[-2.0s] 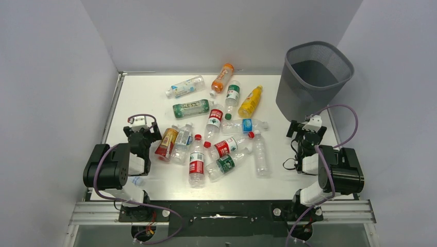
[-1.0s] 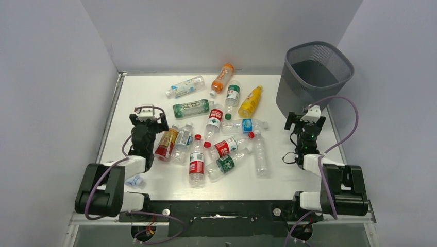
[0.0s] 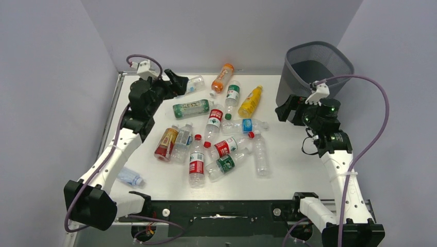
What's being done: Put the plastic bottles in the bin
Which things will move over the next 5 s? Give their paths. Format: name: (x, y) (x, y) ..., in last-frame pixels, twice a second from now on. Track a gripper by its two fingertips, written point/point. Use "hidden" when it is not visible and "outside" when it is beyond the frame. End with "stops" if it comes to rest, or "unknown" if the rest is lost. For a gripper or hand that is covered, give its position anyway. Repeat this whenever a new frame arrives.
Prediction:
clear unlabelled bottle: (260, 154) (260, 154) (260, 154) (260, 154) (260, 154) (256, 154) (259, 153) (260, 148) (260, 136) (265, 89) (296, 60)
robot's left gripper: (171, 82)/(187, 79) (196, 114)/(209, 113) (212, 123)/(219, 122) (216, 127)/(222, 125) (214, 132)/(223, 130) (206, 129)/(218, 128) (204, 129)/(216, 128) (203, 129)/(216, 129) (203, 131)/(215, 131) (204, 132)/(217, 131) (208, 136)/(220, 136)
robot's right gripper: (277, 109)/(295, 111) (268, 135)/(283, 139) (270, 136)/(285, 140) (267, 137)/(281, 141) (253, 148)/(269, 150) (251, 156)/(268, 157) (254, 157)/(265, 157) (256, 155)/(264, 155) (255, 141)/(264, 141) (259, 95)/(269, 96) (289, 65)/(298, 67)

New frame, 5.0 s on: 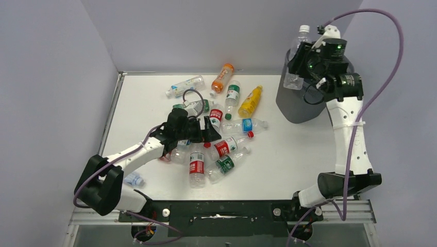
clear unlabelled bottle: (298, 58) (330, 53) (324, 64) (304, 92) (303, 100) stops
robot's left gripper: (208, 137)/(221, 137) (217, 144)/(230, 146) (216, 144)/(230, 146) (214, 140)/(228, 143) (207, 136)/(222, 139) (187, 133)/(204, 132) (150, 132)/(166, 123) (154, 141)/(169, 132) (163, 145)/(179, 139) (166, 144)/(178, 140) (166, 141)/(177, 137)
robot's right gripper: (291, 64)/(301, 66) (323, 57)/(332, 61) (320, 58)/(334, 67) (309, 61)/(326, 69) (260, 93)/(279, 94) (240, 138)/(257, 137) (232, 141)/(249, 139) (233, 142)/(249, 140) (232, 143)/(249, 141) (233, 146)/(250, 144) (232, 147)/(248, 145)

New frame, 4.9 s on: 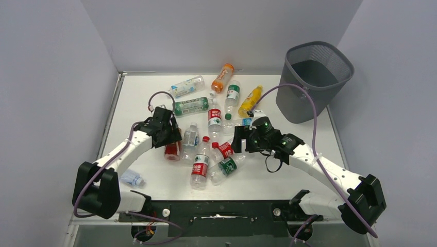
amber bottle with red and gold label: (173, 141) (177, 129) (190, 131) (204, 134) (217, 137) (226, 136) (227, 136) (229, 134) (249, 110) (288, 77) (323, 66)
robot's left gripper: (166, 143)/(178, 139) (170, 131)/(180, 128) (182, 133)/(193, 131) (197, 134)/(207, 133) (210, 134)/(221, 134) (219, 133)/(229, 134) (219, 132)/(229, 135) (213, 131)/(228, 134) (196, 124)/(213, 126) (187, 125)/(204, 124) (182, 129)/(199, 127)
robot's right gripper: (232, 147)/(249, 145) (229, 149)/(246, 147) (226, 147)/(242, 145) (223, 136)/(239, 134) (227, 125)/(242, 126) (226, 122)/(240, 125) (228, 121)/(237, 122) (230, 119)/(239, 121) (251, 96)/(261, 98) (298, 59)/(309, 63) (339, 52)/(347, 60)

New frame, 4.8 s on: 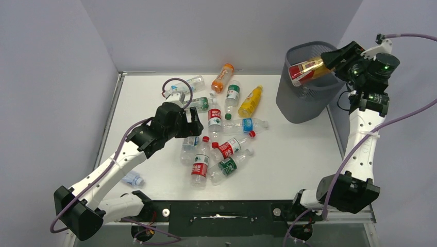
amber bottle with red and gold label: (312, 69) (343, 61) (326, 79) (313, 93) (313, 92) hidden hidden hidden hidden hidden (313, 89)
small pale blue bottle: (125, 174) (125, 174) (125, 174) (125, 174) (125, 174) (126, 173) (127, 172) (132, 165) (140, 153) (159, 131) (192, 124)
robot's left gripper: (184, 128)/(201, 127) (171, 132)/(189, 128) (158, 133)/(176, 126) (139, 143)/(156, 132) (120, 163)/(132, 148) (116, 176)/(126, 161) (118, 177)/(128, 162) (126, 175)/(133, 166) (137, 157)/(144, 151) (157, 132)/(164, 127) (192, 123)/(198, 122)
robot's right gripper: (324, 55)/(334, 62) (356, 49)/(362, 58) (341, 48)/(350, 60) (318, 49)/(329, 59) (280, 61)/(294, 66) (265, 73)/(279, 76) (264, 79)/(278, 83) (263, 84)/(277, 87) (263, 85)/(277, 89) (254, 89)/(267, 92) (234, 93)/(244, 95)

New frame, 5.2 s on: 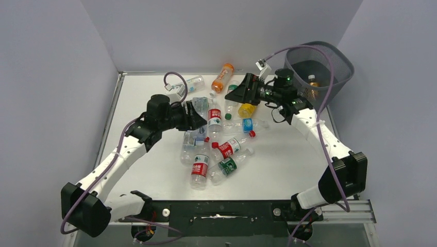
small pale blue bottle: (201, 120) (209, 122) (214, 122) (222, 118) (250, 94) (297, 65) (321, 59) hidden hidden hidden hidden
robot's left gripper: (199, 122)/(206, 122) (211, 125)/(218, 126) (214, 125)/(220, 127) (210, 123)/(223, 126) (204, 117)/(218, 122) (200, 122)/(215, 126) (199, 125)/(213, 128) (199, 126)/(213, 129) (195, 135)/(210, 137) (178, 139)/(195, 137) (176, 146)/(193, 145)
robot's right gripper: (225, 98)/(235, 99) (211, 105)/(221, 105) (210, 108)/(217, 107) (212, 105)/(219, 105) (248, 75)/(256, 76) (303, 43)/(313, 46) (335, 38)/(344, 43) (324, 42)/(340, 51) (305, 51)/(321, 58) (269, 81)/(285, 84) (256, 92)/(272, 94)

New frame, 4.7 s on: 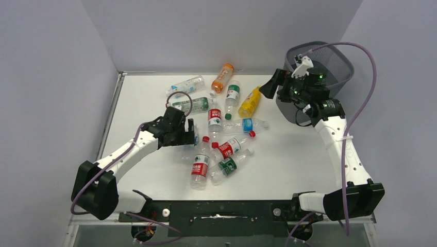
clear bottle with white and blue label: (190, 144) (188, 143) (196, 136) (204, 129) (213, 123) (223, 128) (224, 128) (225, 127) (227, 123) (246, 99) (295, 70)
robot's left gripper: (176, 143)/(193, 141) (177, 150)/(194, 150) (178, 153)/(189, 153) (185, 135)/(196, 135) (202, 136)/(212, 137) (211, 141)/(221, 144) (210, 141)/(220, 144) (207, 139)/(218, 142) (204, 135)/(220, 140) (201, 130)/(218, 136) (201, 130)/(218, 136)
robot's right gripper: (261, 89)/(277, 91) (253, 97)/(268, 98) (250, 99)/(266, 101) (244, 104)/(258, 106) (232, 105)/(243, 106) (221, 110)/(233, 112) (217, 115)/(229, 117) (218, 117)/(225, 118) (220, 113)/(227, 114) (248, 86)/(255, 88) (314, 49)/(322, 53)

